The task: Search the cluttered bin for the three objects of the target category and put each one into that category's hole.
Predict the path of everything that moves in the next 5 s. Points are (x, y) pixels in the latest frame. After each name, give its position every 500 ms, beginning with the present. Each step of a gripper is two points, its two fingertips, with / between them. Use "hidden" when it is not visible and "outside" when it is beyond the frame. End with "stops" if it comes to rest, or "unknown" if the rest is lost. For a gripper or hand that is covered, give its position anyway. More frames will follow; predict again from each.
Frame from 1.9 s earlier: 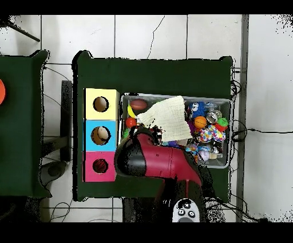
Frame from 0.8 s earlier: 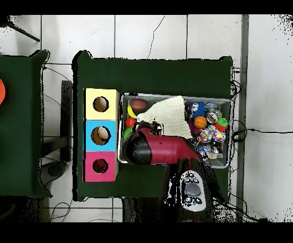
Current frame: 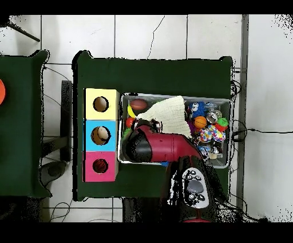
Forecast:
gripper: (145, 118)/(154, 119) (146, 117)/(155, 118) (146, 116)/(156, 116) (152, 116)/(161, 117) (155, 120)/(164, 120) (156, 124)/(165, 124) (157, 125)/(166, 125) (159, 124)/(165, 124) (163, 123)/(163, 123) (164, 121)/(164, 121) (168, 119)/(168, 119)

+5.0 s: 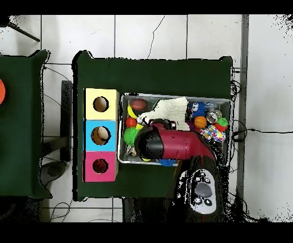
cream cloth: (169, 118) (169, 116) (171, 117) (180, 119) (188, 121) (187, 121) (185, 121) stops
gripper: (168, 119)/(168, 119) (170, 118)/(170, 118) (173, 120)/(173, 120) (187, 123)/(187, 123) (198, 129)/(198, 129) (196, 126)/(196, 126) (192, 126)/(194, 126) (188, 125)/(197, 126) (189, 123)/(199, 124) (189, 118)/(200, 119) (178, 116)/(188, 117)

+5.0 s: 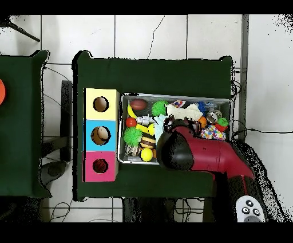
light blue cloth: (168, 132) (168, 132) (168, 132) (168, 132) (168, 132) (168, 132) (168, 132) (168, 132) (168, 132) (169, 131) (175, 130)
gripper: (178, 116)/(188, 117) (163, 118)/(174, 119) (153, 121)/(163, 120) (149, 125)/(159, 125) (144, 129)/(153, 129) (143, 131)/(152, 131) (142, 134)/(151, 133) (140, 133)/(149, 132) (141, 125)/(150, 125) (151, 126)/(159, 125) (161, 124)/(170, 124)

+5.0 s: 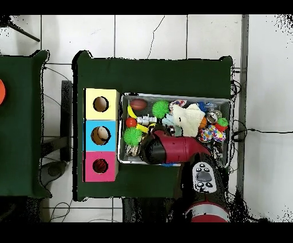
gripper: (161, 124)/(170, 124) (170, 123)/(180, 123) (180, 120)/(190, 120) (179, 120)/(189, 121) (167, 126)/(177, 127) (156, 125)/(166, 125) (152, 118)/(161, 118) (149, 122)/(157, 122) (148, 123)/(156, 123) (154, 125)/(162, 125) (158, 124)/(167, 124)

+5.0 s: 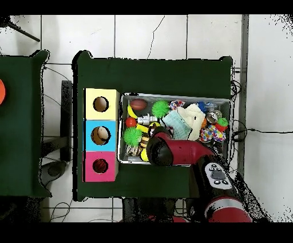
cream cloth: (192, 121) (199, 123) (204, 124) (208, 125) stops
light blue cloth: (177, 127) (186, 127) (193, 125) (199, 126) (199, 128) (194, 128) stops
multicoloured polka-dot pouch: (177, 107) (180, 108) (184, 107) (185, 105) (182, 106) (181, 106) (176, 106) stops
gripper: (158, 124)/(167, 124) (170, 122)/(179, 122) (177, 118)/(186, 118) (183, 116)/(192, 117) (190, 124)/(200, 124) (194, 124)/(203, 125) (182, 120)/(191, 121) (167, 120)/(177, 120) (163, 118)/(172, 118) (164, 119)/(173, 119) (159, 119)/(168, 119)

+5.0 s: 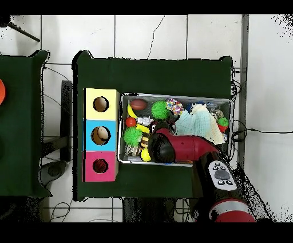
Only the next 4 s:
gripper: (159, 120)/(168, 119) (155, 125)/(164, 124) (152, 126)/(160, 126) (154, 126)/(162, 125) (158, 125)/(166, 124) (164, 125)/(173, 125) (168, 127)/(176, 127) (167, 128)/(175, 128) (163, 127)/(171, 128)

